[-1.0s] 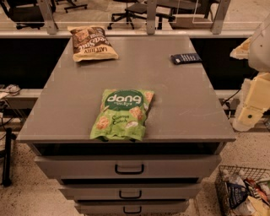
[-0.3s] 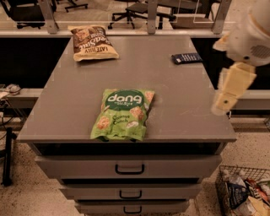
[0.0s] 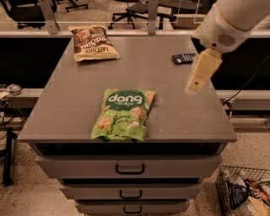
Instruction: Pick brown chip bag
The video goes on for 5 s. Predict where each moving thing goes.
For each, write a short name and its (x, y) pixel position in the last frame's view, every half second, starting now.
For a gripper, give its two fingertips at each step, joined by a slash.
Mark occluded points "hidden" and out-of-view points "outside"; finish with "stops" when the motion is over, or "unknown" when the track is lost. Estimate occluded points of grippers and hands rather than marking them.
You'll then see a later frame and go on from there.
brown chip bag: (92, 43) (92, 43) (92, 43) (92, 43) (92, 43) (92, 43) (92, 43) (92, 41) (92, 40) (91, 34) (92, 27)
robot gripper: (190, 92)/(192, 79) (172, 80)/(175, 68) (163, 75)/(167, 64) (151, 72)/(155, 61) (124, 66)/(130, 57) (98, 61)/(104, 52) (86, 58)/(93, 49) (83, 57)/(90, 47) (80, 56)/(87, 46) (82, 46)/(85, 42) (81, 35)/(84, 32)

